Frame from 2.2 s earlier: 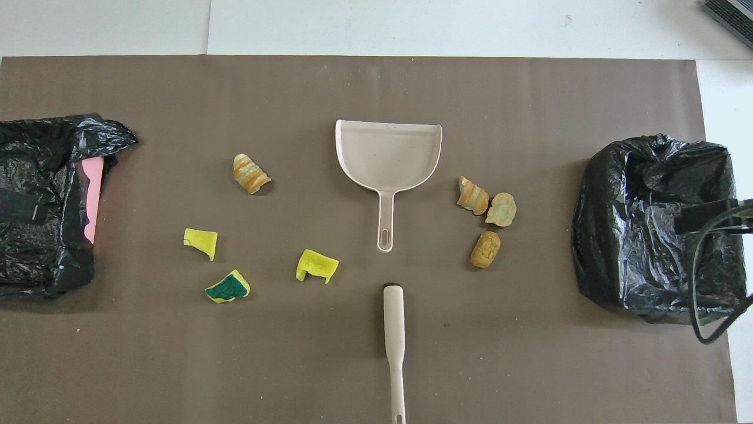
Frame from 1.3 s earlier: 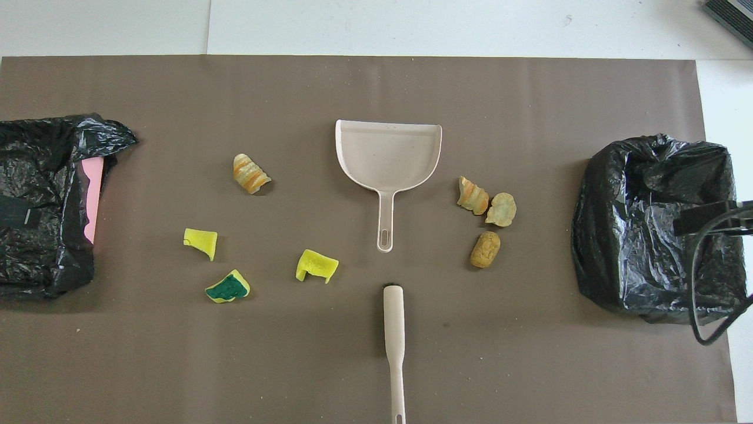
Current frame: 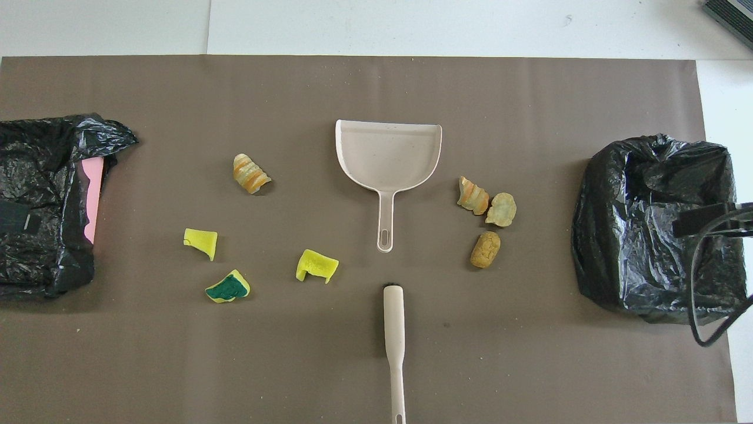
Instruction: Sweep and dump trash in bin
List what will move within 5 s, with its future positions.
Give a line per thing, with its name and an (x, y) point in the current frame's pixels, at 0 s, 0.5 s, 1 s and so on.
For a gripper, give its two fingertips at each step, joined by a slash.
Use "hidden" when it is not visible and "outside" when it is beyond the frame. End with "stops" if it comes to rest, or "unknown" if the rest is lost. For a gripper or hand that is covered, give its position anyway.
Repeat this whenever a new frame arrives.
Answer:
beige hand brush: (395, 353) (395, 353) (395, 353) (395, 353) (395, 353) (395, 353) (395, 353) (395, 353) (394, 354) (362, 344) (290, 304)
robot's left gripper: (27, 222)/outside (38, 227)/outside (73, 253)/outside (188, 300)/(121, 285) (316, 343)/(259, 332) (392, 386)/(341, 380) (413, 388)/(367, 385) (416, 399)/(374, 397) (402, 400)/(389, 399) (366, 395)/(353, 395) (275, 336)/(261, 335)
robot's right gripper: (749, 227)/(679, 228) (749, 227)/(679, 228) (749, 227)/(679, 228) (748, 228)/(679, 228) (748, 228)/(679, 228) (749, 228)/(679, 228) (751, 237)/(682, 241) (738, 249)/(671, 253) (737, 252)/(671, 256) (735, 249)/(668, 253) (622, 215)/(561, 218)

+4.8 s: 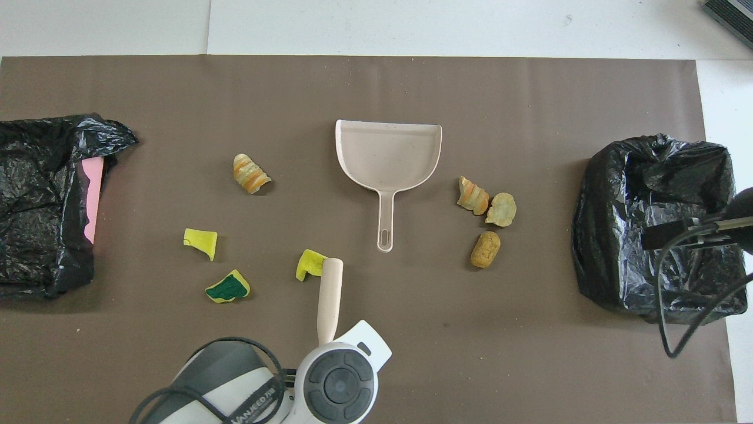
beige dustpan: (388, 165) (388, 165) (388, 165) (388, 165) (388, 165) (387, 166) (370, 162) (389, 167) (396, 188) (400, 247) (399, 265)
beige hand brush: (326, 331) (247, 273) (193, 217) (188, 170) (205, 166) (230, 190) (253, 226) (207, 253) (191, 270) (177, 305) (215, 304)
striped croissant piece: (251, 173) (251, 173) (251, 173) (251, 173) (251, 173) (267, 202) (283, 244) (286, 253) stops
small yellow sponge piece: (201, 243) (201, 243) (201, 243) (201, 243) (201, 243) (201, 243) hidden hidden hidden (201, 243) (228, 236)
green and yellow sponge piece: (228, 287) hidden (228, 287) (228, 287) (228, 287) (228, 287) (228, 287) (228, 287) (228, 287) (228, 287) (249, 287)
robot's left gripper: (321, 371)/(307, 370) (227, 296)/(213, 294) (175, 228)/(162, 224) (173, 190)/(161, 185) (181, 194)/(171, 187) (197, 218)/(190, 208) (209, 264)/(203, 253) (166, 294)/(154, 286) (130, 315)/(115, 314) (170, 347)/(156, 350) (229, 337)/(216, 340)
robot's right gripper: (698, 230)/(635, 236) (547, 204)/(492, 202) (449, 212)/(401, 205) (407, 225)/(363, 221) (405, 227)/(366, 226) (394, 227)/(380, 226) (398, 221)/(384, 226) (450, 224)/(437, 233) (489, 255)/(482, 270) (486, 265)/(483, 281) (474, 273)/(471, 288)

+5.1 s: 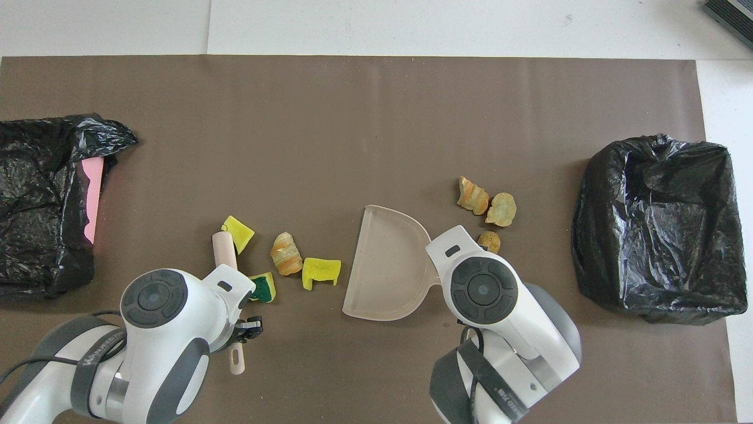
beige dustpan: (398, 266) (393, 267) (393, 267) (393, 267) (399, 263) (463, 232) (602, 203) (659, 209) (706, 218) (732, 245) (735, 245)
beige hand brush: (229, 300) (293, 294) (354, 307) (359, 311) (330, 311) (330, 338) (368, 381) (373, 399) stops
striped croissant piece: (286, 253) (315, 253) (377, 259) (388, 260) (392, 255) (453, 225) (584, 196) (640, 203) (695, 213) (691, 241) (684, 247)
small yellow sponge piece: (238, 233) (307, 225) (369, 228) (378, 228) (384, 224) (445, 191) (581, 158) (639, 162) (692, 175) (668, 215) (650, 228)
notched yellow sponge piece: (321, 272) (344, 267) (400, 259) (407, 253) (413, 249) (479, 219) (621, 191) (679, 197) (734, 208) (724, 230) (717, 236)
green and yellow sponge piece: (256, 287) (313, 290) (381, 293) (392, 293) (388, 292) (443, 266) (573, 238) (627, 242) (683, 254) (699, 282) (685, 284)
robot's left gripper: (245, 334)/(232, 337) (304, 330)/(292, 331) (364, 349)/(352, 349) (364, 351)/(351, 351) (340, 349)/(326, 351) (339, 376)/(326, 378) outside outside outside (398, 401)/(353, 407) (353, 265)/(303, 268)
robot's right gripper: (470, 275)/(467, 290) (466, 276)/(463, 291) (466, 276)/(463, 292) (466, 276)/(463, 292) (468, 275)/(464, 290) (540, 249)/(535, 266) (713, 231)/(707, 249) outside outside outside outside

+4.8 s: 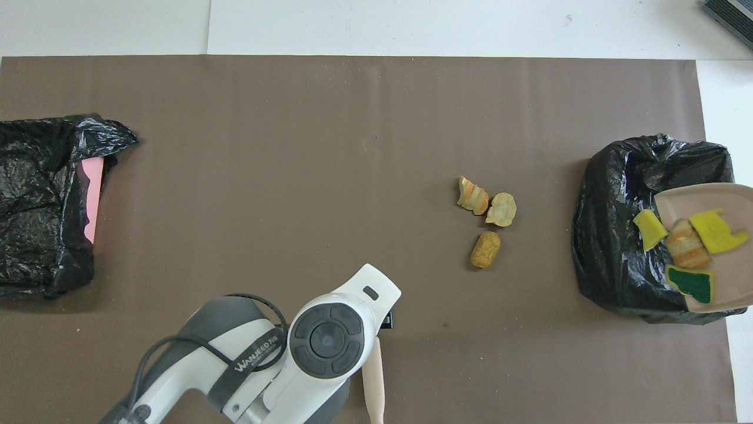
beige dustpan: (732, 245) (741, 246) (752, 251) (752, 254) (704, 227) (611, 185) (530, 146) (439, 140) (373, 158) (354, 165) (356, 167)
notched yellow sponge piece: (717, 232) (718, 246) (707, 261) (692, 251) (692, 252) (693, 253) hidden (693, 253) stops
green and yellow sponge piece: (691, 284) (672, 284) (663, 283) (661, 276) (661, 276) (661, 276) hidden (661, 276) stops
robot's left gripper: (371, 304)/(322, 307) (284, 218)/(229, 217) (200, 209)/(136, 210) (153, 201)/(90, 205) (64, 206)/outside (26, 210)/outside (32, 208)/outside (48, 208)/outside (55, 209)/outside stops
robot's right gripper: outside outside outside outside outside (743, 202)/(735, 223) (597, 211)/(580, 224) (464, 214)/(446, 217) (386, 223)/(370, 224) (366, 227)/(351, 228) (376, 227)/(353, 229)

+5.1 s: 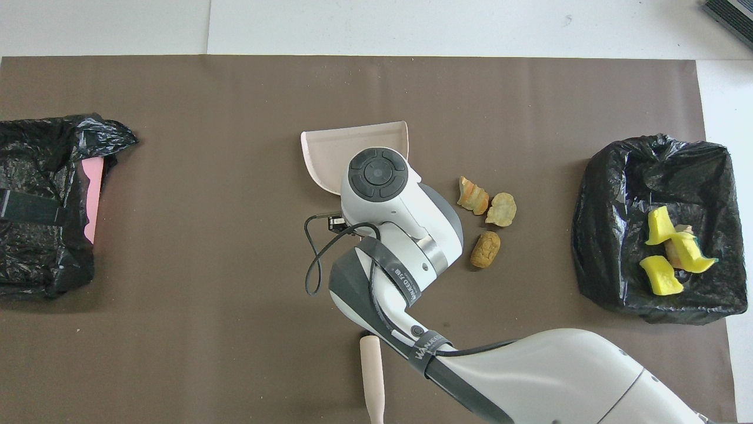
beige dustpan: (358, 167) (358, 167) (358, 167) (358, 167) (358, 167) (358, 167) (358, 167) (358, 167) (355, 160) (348, 152) (349, 169)
beige hand brush: (374, 400) (374, 400) (374, 400) (374, 400) (374, 400) (374, 400) (374, 400) (376, 400) (385, 400) (412, 390) (466, 346)
robot's left gripper: (55, 213)/outside (57, 214)/outside (73, 221)/outside (156, 214)/(88, 203) (300, 218)/(245, 211) (371, 217)/(324, 217) (381, 215)/(337, 217) (385, 217)/(347, 219) (366, 213)/(351, 214) (337, 212)/(322, 208) (314, 231)/(303, 220)
robot's right gripper: (377, 228)/(351, 230) (395, 258)/(346, 262) (401, 374)/(349, 380) outside outside outside outside outside outside outside (508, 352)/(494, 351)

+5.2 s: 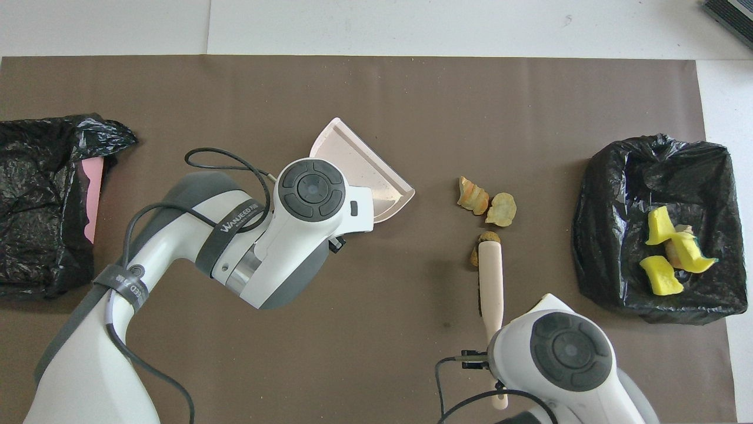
beige dustpan: (352, 183) (368, 230) (379, 247) (377, 248) (376, 249) (377, 249) (380, 258) (379, 263) (376, 262) (356, 245) (340, 231)
beige hand brush: (493, 320) (543, 240) (520, 229) (463, 253) (432, 274) (495, 285) (504, 307) (483, 317) (454, 315) (452, 318) (461, 323)
orange-striped pastry piece: (473, 196) (473, 196) (462, 198) (416, 216) (367, 246) (369, 245) (371, 254) (370, 259) (367, 255) (346, 238) (329, 225)
pale pastry piece: (501, 210) (501, 210) (487, 217) (432, 244) (384, 267) (378, 269) (380, 278) (379, 283) (375, 280) (354, 264) (338, 251)
golden brown nugget: (485, 250) (485, 250) (481, 252) (469, 259) hidden (469, 269) (464, 269) (450, 269) (419, 276) (385, 265) (369, 252)
robot's left gripper: (306, 236)/(297, 223) (316, 269)/(309, 254) (326, 278)/(320, 263) (323, 280)/(317, 266) (323, 280)/(317, 265) (324, 280)/(318, 266) (325, 288)/(320, 273) (322, 290)/(318, 275) (321, 289)/(317, 274) (291, 263)/(287, 247) (176, 244)/(173, 226)
robot's right gripper: (539, 315)/(524, 315) (560, 265)/(547, 268) (537, 254)/(525, 259) (479, 283)/(469, 288) (437, 305)/(426, 308) (509, 323)/(495, 323) (527, 351)/(514, 351) (487, 355)/(475, 356) (441, 359)/(430, 360) (473, 357)/(459, 357) (425, 403)/(410, 402)

